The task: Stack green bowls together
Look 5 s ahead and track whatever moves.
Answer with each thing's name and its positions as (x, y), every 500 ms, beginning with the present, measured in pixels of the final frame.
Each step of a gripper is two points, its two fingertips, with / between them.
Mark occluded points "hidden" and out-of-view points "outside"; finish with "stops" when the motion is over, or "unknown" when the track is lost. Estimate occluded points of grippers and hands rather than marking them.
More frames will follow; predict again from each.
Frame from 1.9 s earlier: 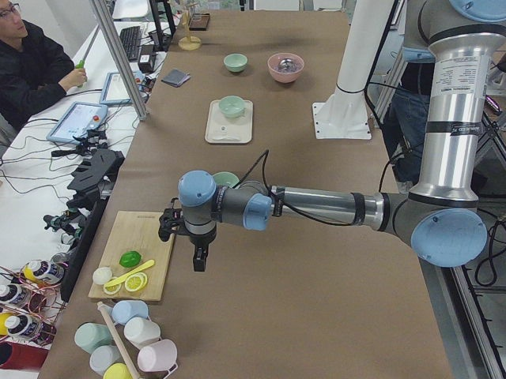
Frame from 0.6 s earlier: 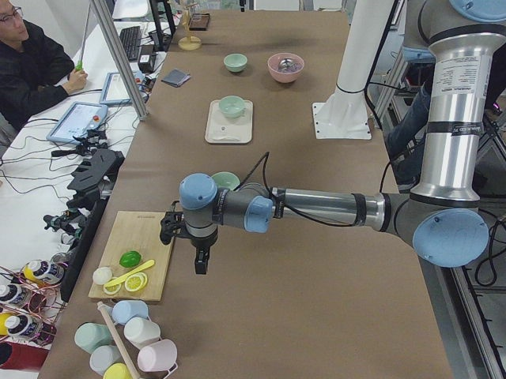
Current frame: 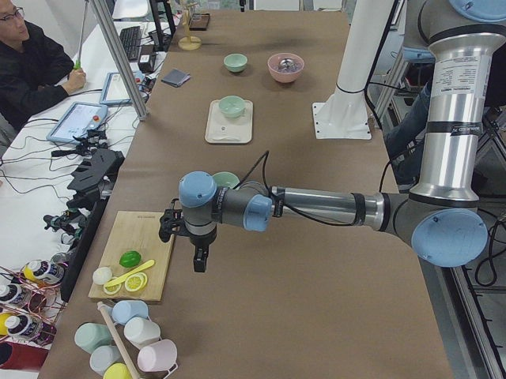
green bowl: (225, 186) (225, 186) (225, 186) (225, 186) (225, 186) (223, 186) (219, 177) (214, 165) (211, 147) (208, 128) (206, 114)
robot's left gripper: (203, 268)/(207, 241) (191, 242)/(200, 217) (194, 198)/(202, 178) (204, 200)/(211, 182) (209, 205)/(216, 188) (218, 203)/(221, 196) (220, 198)/(221, 197) (210, 173)/(210, 172) (209, 143)/(209, 142) (212, 132)/(212, 131) (212, 130)/(212, 129)
robot's right gripper: (244, 12)/(245, 5) (243, 11)/(244, 5) (241, 16)/(241, 9) (240, 19)/(240, 12) (239, 20)/(239, 13) (239, 20)/(239, 14) (237, 22)/(237, 16) (232, 35)/(232, 28) (233, 48)/(232, 39) (235, 55)/(234, 46) (237, 58)/(235, 52)

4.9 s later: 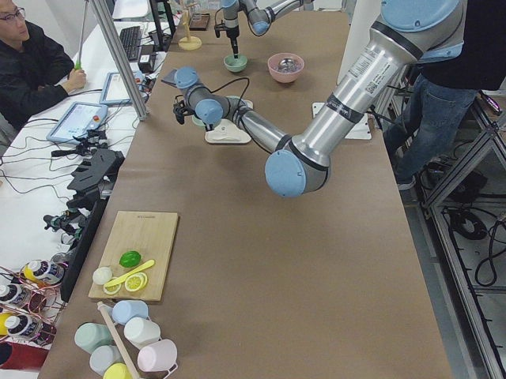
green bowl: (235, 62) (234, 62) (232, 61) (228, 55) (225, 50) stops
robot's left gripper: (212, 130)/(212, 129) (212, 130)/(212, 129) (214, 127)/(213, 126) (219, 122)/(219, 121) (224, 111)/(224, 110) (227, 108)/(227, 107) (229, 107)/(228, 106) (230, 107)/(230, 106) (232, 107)/(232, 106) (233, 110)/(231, 103) (234, 114)/(230, 97)
robot's right gripper: (237, 58)/(235, 50) (236, 58)/(236, 56) (232, 53)/(232, 53) (227, 46)/(228, 46) stops

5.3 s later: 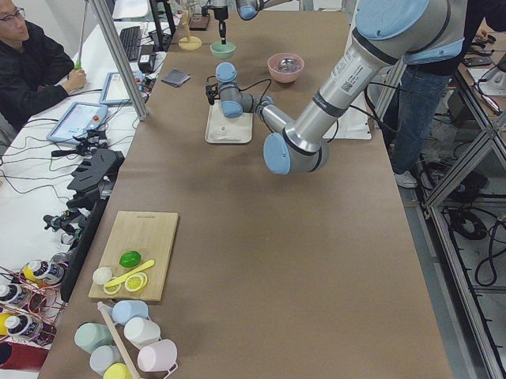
green bowl: (223, 50) (219, 49) (222, 62) (225, 76) (227, 86) (228, 90) (230, 93) (230, 95) stops
robot's left gripper: (233, 113)/(230, 97) (220, 112)/(216, 95) (204, 125)/(200, 105) (198, 135)/(194, 114) (198, 137)/(194, 116) (198, 138)/(194, 118) (198, 139)/(194, 118) (198, 140)/(194, 119) (198, 141)/(194, 120) (198, 141)/(194, 121) (190, 149)/(187, 127)
robot's right gripper: (224, 44)/(224, 44) (221, 44)/(221, 44) (224, 60)/(225, 59) (225, 76)/(225, 76) (228, 82)/(228, 82) (229, 85)/(229, 85) (230, 87)/(230, 87) (230, 87)/(230, 87) (230, 87)/(230, 86) (230, 86)/(229, 82) (225, 74)/(226, 71)

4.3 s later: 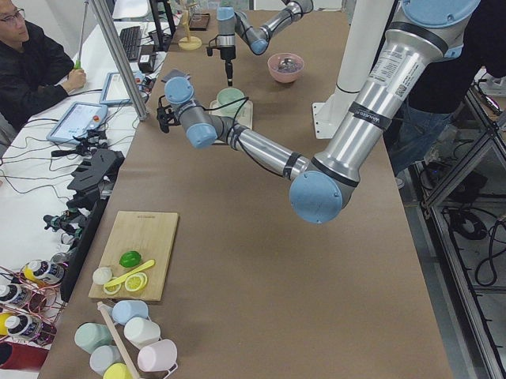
robot's left gripper: (198, 141)/(194, 121) (195, 142)/(191, 121) (180, 177)/(182, 155) (176, 224)/(182, 200) (193, 251)/(196, 226) (197, 261)/(198, 235) stops
robot's right gripper: (230, 87)/(230, 84) (227, 81)/(228, 78) (221, 58)/(224, 53) (224, 39)/(224, 31) (235, 27)/(235, 18) (240, 15)/(241, 7) (240, 10)/(242, 3) stops

